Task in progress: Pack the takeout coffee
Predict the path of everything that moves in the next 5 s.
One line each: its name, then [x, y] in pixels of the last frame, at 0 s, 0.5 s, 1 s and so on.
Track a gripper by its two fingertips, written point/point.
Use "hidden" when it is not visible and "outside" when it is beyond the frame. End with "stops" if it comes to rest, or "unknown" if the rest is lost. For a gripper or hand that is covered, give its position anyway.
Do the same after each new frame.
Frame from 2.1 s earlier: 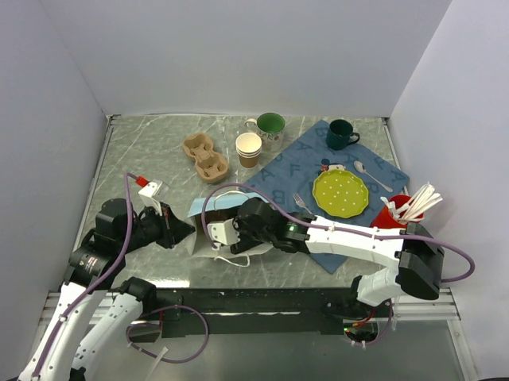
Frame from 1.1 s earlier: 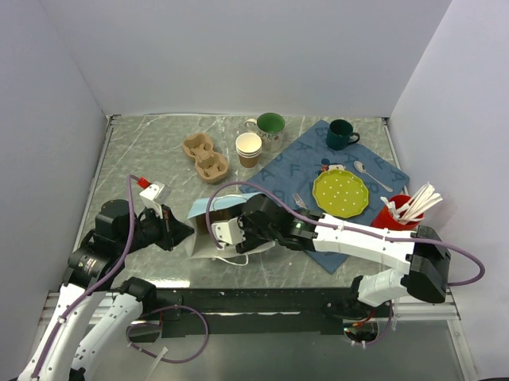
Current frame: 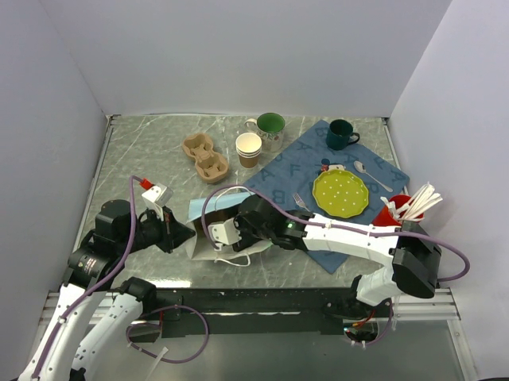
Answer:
robot's left gripper: [195, 232]/[195, 232] [195, 232]/[195, 232] [195, 233]/[195, 233] [195, 233]/[195, 233] [195, 232]/[195, 232] [195, 233]/[195, 233] [196, 233]/[196, 233] [196, 232]/[196, 232] [196, 232]/[196, 232] [193, 221]/[193, 221] [182, 214]/[191, 215]
robot's right gripper: [244, 227]/[239, 206] [242, 219]/[238, 198] [242, 232]/[237, 210] [240, 234]/[235, 211] [237, 224]/[233, 202] [236, 236]/[231, 213] [238, 233]/[232, 211] [236, 225]/[231, 204] [240, 225]/[236, 204] [237, 226]/[235, 201] [235, 224]/[234, 197]

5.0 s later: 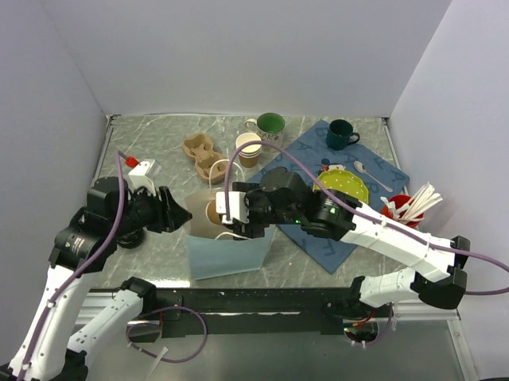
light blue paper bag: [230, 234] [235, 229] [235, 232] [234, 231] [233, 227] [231, 215] [228, 206] [213, 205] [203, 205] [187, 207] [187, 208]
brown coffee cup with black lid: [223, 211] [225, 205] [224, 211] [224, 211] [225, 212] [226, 210] [228, 197] [223, 180] [221, 165] [227, 159] [253, 169]
brown pulp cup carrier: hidden hidden hidden hidden hidden [223, 223] [219, 209] [210, 211] [201, 214] [192, 215] [192, 215]
robot's left gripper: [181, 213]/[191, 214] [172, 188]/[189, 193] [195, 174]/[208, 182] [211, 186]/[220, 193] [215, 188]/[215, 188] [215, 186]/[215, 186] [215, 186]/[215, 186] [204, 190]/[204, 190] [182, 191]/[198, 190] [157, 142]/[182, 148] [174, 142]/[191, 155]
robot's right gripper: [235, 224]/[235, 197] [237, 218]/[238, 191] [237, 225]/[235, 198] [237, 226]/[236, 199] [238, 222]/[237, 196] [235, 217]/[236, 192] [237, 209]/[240, 185] [232, 193]/[239, 167] [228, 178]/[239, 152] [231, 171]/[244, 145] [263, 187]/[278, 160]

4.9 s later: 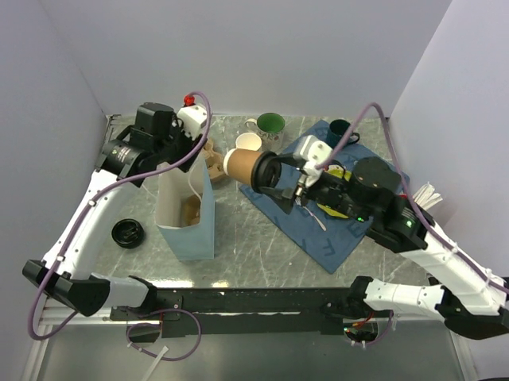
light blue paper bag: [187, 208] [190, 207] [198, 207] [224, 216] [224, 218] [229, 220] [233, 221] [234, 220] [235, 231] [234, 236] [237, 235]
brown coffee cup with black lid: [252, 168] [260, 175] [266, 179] [261, 176] [257, 183] [246, 192] [235, 201] [228, 217] hidden hidden hidden
brown pulp cup carrier: [192, 215] [193, 213] [200, 214] [227, 226] [226, 227] [229, 227] [231, 227] [231, 226] hidden hidden hidden
robot's left gripper: [177, 143]/[194, 156] [186, 148]/[198, 162] [193, 152]/[193, 152] [185, 185]/[185, 185] [177, 190]/[190, 185] [180, 191]/[187, 189] [197, 189]/[197, 189] [190, 192]/[199, 192] [177, 221]/[190, 221] [190, 226]/[192, 227] [194, 225]/[194, 225]
robot's right gripper: [259, 184]/[274, 157] [272, 194]/[287, 168] [274, 196]/[289, 170] [270, 189]/[284, 162] [264, 196]/[276, 169] [248, 198]/[257, 171] [241, 209]/[246, 183] [244, 227]/[247, 201] [242, 243]/[246, 218] [243, 247]/[248, 222] [236, 239]/[241, 215]

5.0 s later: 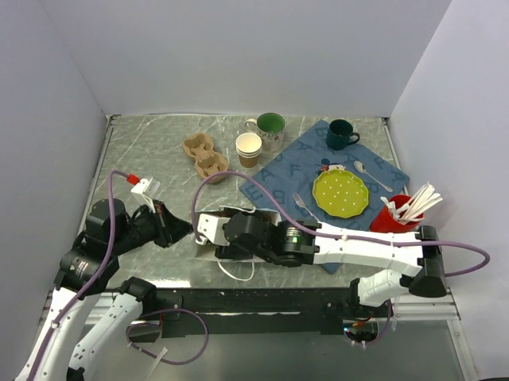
light blue paper bag: [237, 235] [237, 231] [237, 228] [235, 227] [234, 226] [232, 224] [230, 222] [228, 221] [225, 219] [222, 217] [221, 216]
robot's right gripper: [236, 239]/[240, 214] [224, 232]/[228, 209] [223, 235]/[228, 212] [231, 234]/[235, 211] [250, 230]/[253, 208] [251, 229]/[251, 208] [249, 224]/[249, 202] [242, 222]/[242, 200] [239, 217]/[239, 196] [234, 216]/[235, 195] [234, 214]/[236, 193]

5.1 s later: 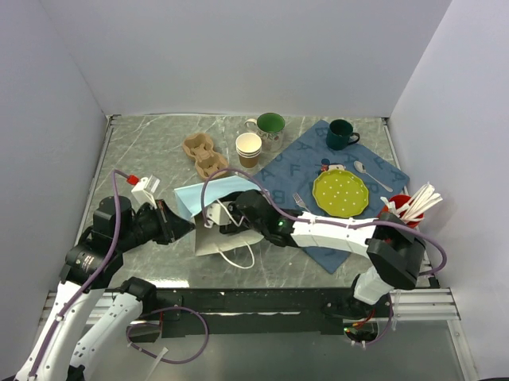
light blue paper bag: [220, 215] [220, 215] [220, 214] [228, 215] [233, 214] [234, 214] [233, 215] [229, 216] [225, 217] [222, 216] [219, 215]
brown pulp cup carrier: hidden hidden hidden hidden [227, 207] [227, 208] [227, 210] [225, 215] [222, 219] [219, 222] [218, 224]
robot's left gripper: [194, 225]/[194, 225] [193, 223]/[193, 223] [193, 225]/[193, 225] [196, 222]/[196, 222] [199, 219]/[199, 219] [201, 217]/[201, 217] [199, 217]/[199, 217] [194, 219]/[194, 219] [186, 222]/[186, 222] [180, 222]/[181, 222] [174, 219]/[181, 217]
robot's right gripper: [233, 213]/[235, 193] [223, 209]/[229, 189] [227, 212]/[234, 189] [235, 214]/[243, 189] [241, 216]/[249, 191] [245, 218]/[253, 193] [244, 216]/[252, 191] [243, 216]/[251, 193] [233, 222]/[240, 202] [231, 225]/[237, 206] [220, 216]/[226, 196]

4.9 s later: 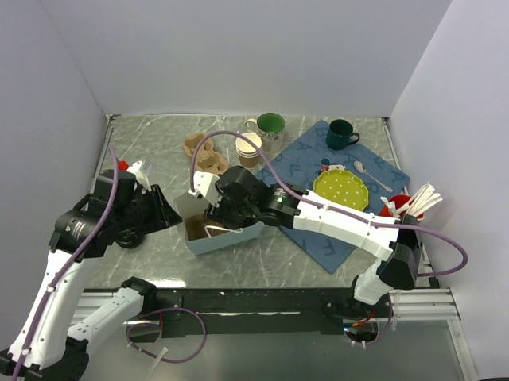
robot's left gripper: [175, 221]/[181, 219] [169, 208]/[182, 204] [165, 193]/[182, 189] [148, 181]/[175, 177] [149, 187]/[175, 183] [137, 193]/[165, 187] [133, 190]/[163, 184] [131, 191]/[161, 185] [129, 190]/[160, 185] stops
robot's right gripper: [221, 217]/[228, 197] [213, 203]/[218, 188] [215, 182]/[222, 170] [219, 157]/[231, 147] [323, 153]/[337, 153] [372, 187]/[386, 191] [393, 192]/[406, 198] [388, 192]/[399, 196] [386, 201]/[395, 204] [390, 206]/[395, 208] [388, 206]/[392, 207]

